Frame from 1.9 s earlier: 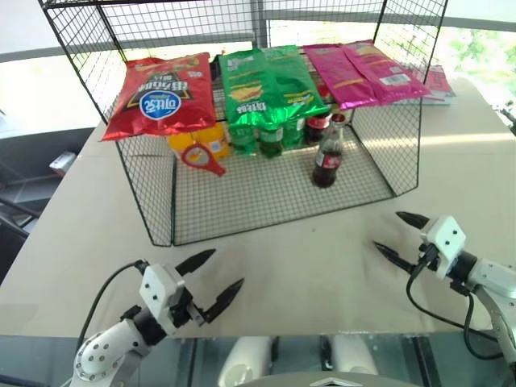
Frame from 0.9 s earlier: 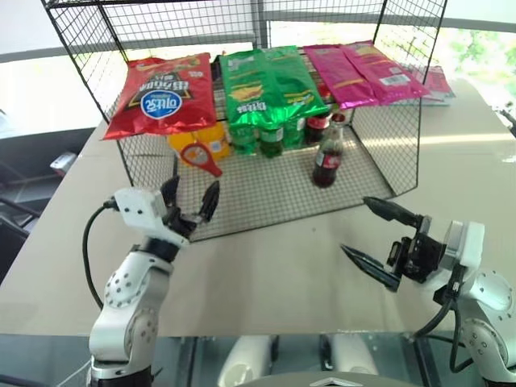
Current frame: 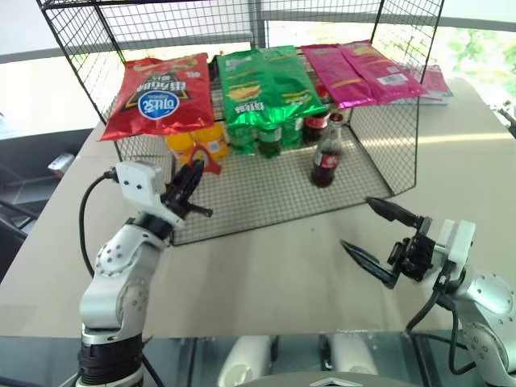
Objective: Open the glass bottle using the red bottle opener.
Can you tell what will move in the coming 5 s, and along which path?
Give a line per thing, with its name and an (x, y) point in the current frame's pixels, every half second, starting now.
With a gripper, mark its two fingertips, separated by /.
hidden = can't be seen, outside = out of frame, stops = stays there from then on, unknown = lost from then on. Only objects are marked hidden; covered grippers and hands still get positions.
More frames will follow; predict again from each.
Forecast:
red bottle opener: (204, 160) (236, 179) (268, 198) (278, 210) (281, 214) (281, 216) (327, 202) (364, 197) (367, 195) stops
green snack bag: (269, 86) (269, 86) (269, 86) (269, 86) (269, 86) (269, 86) (269, 86) (269, 86) (279, 84) stops
left gripper: (196, 160)/(202, 160) (227, 177)/(233, 178) (258, 193)/(263, 196) (269, 204)/(274, 208) (272, 207)/(276, 211) (272, 207)/(277, 212) (269, 180)/(289, 208) (303, 142)/(329, 168) (313, 143)/(338, 168) (312, 143)/(339, 171) (300, 145)/(330, 167)
right gripper: (365, 198)/(339, 240) (332, 204)/(312, 241) (299, 209)/(284, 241) (285, 212)/(275, 236) (285, 214)/(272, 244) (282, 225)/(277, 239) (329, 212)/(321, 221) (360, 206)/(352, 212) stops

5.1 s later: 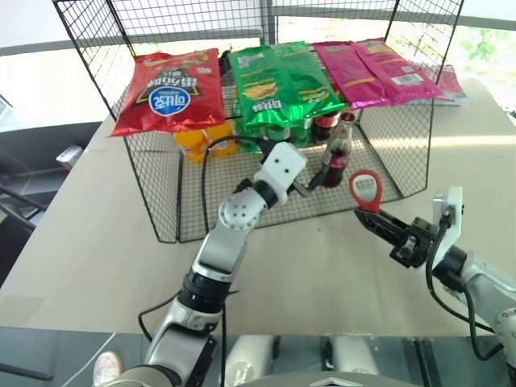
red bottle opener: (367, 193) (366, 193) (365, 193) (367, 193) (370, 195) (371, 194) (373, 194) (377, 197) (381, 181) (343, 185) (339, 188)
glass cola bottle: (336, 153) (336, 153) (336, 153) (336, 153) (336, 153) (335, 154) (333, 155) (335, 170) (314, 211) (314, 214) (313, 216)
red metal bottle cap: (347, 117) (347, 117) (347, 117) (347, 117) (346, 117) (344, 118) (343, 119) (341, 130) (318, 177) (318, 181) (318, 184)
left gripper: (297, 145)/(328, 166) (287, 131)/(318, 160) (268, 131)/(307, 150) (310, 137)/(340, 153) (325, 136)/(350, 152) (326, 139)/(349, 154) (326, 142)/(347, 156) (332, 152)/(351, 175) (314, 193)/(327, 217) (314, 196)/(327, 222) (315, 197)/(328, 223)
right gripper: (364, 205)/(354, 210) (363, 204)/(353, 210) (362, 203)/(353, 209) (364, 204)/(355, 210) (368, 206)/(358, 212) (369, 206)/(359, 211) (370, 205)/(360, 211) (373, 206)/(364, 213) (385, 185)/(375, 191) (349, 181)/(344, 191) (346, 183)/(341, 195)

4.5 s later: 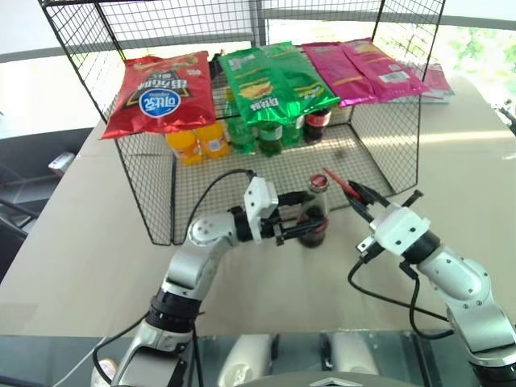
red bottle opener: (343, 185) (339, 188) (335, 192) (330, 195) (331, 193) (334, 188) (349, 160) (380, 198) (377, 243) stops
glass cola bottle: (314, 214) (313, 216) (312, 218) (311, 219) (313, 219) (316, 220) stops
red metal bottle cap: (318, 181) (318, 184) (317, 188) (316, 190) (321, 191) (326, 189) hidden hidden hidden (216, 201) hidden
left gripper: (314, 196)/(327, 222) (315, 197)/(328, 223) (316, 198)/(330, 224) (317, 198)/(331, 225) (319, 198)/(332, 224) (321, 198)/(336, 224) (326, 201)/(340, 227) (326, 201)/(340, 228) (325, 199)/(339, 227) (316, 188)/(332, 230) (256, 167)/(282, 203)
right gripper: (349, 181)/(344, 191) (346, 183)/(341, 195) (343, 186)/(339, 200) (338, 189)/(335, 203) (341, 183)/(339, 200) (344, 173)/(343, 188) (358, 149)/(358, 165) (391, 189)/(377, 203) (397, 224)/(369, 248) (385, 201)/(360, 231) (404, 207)/(376, 235)

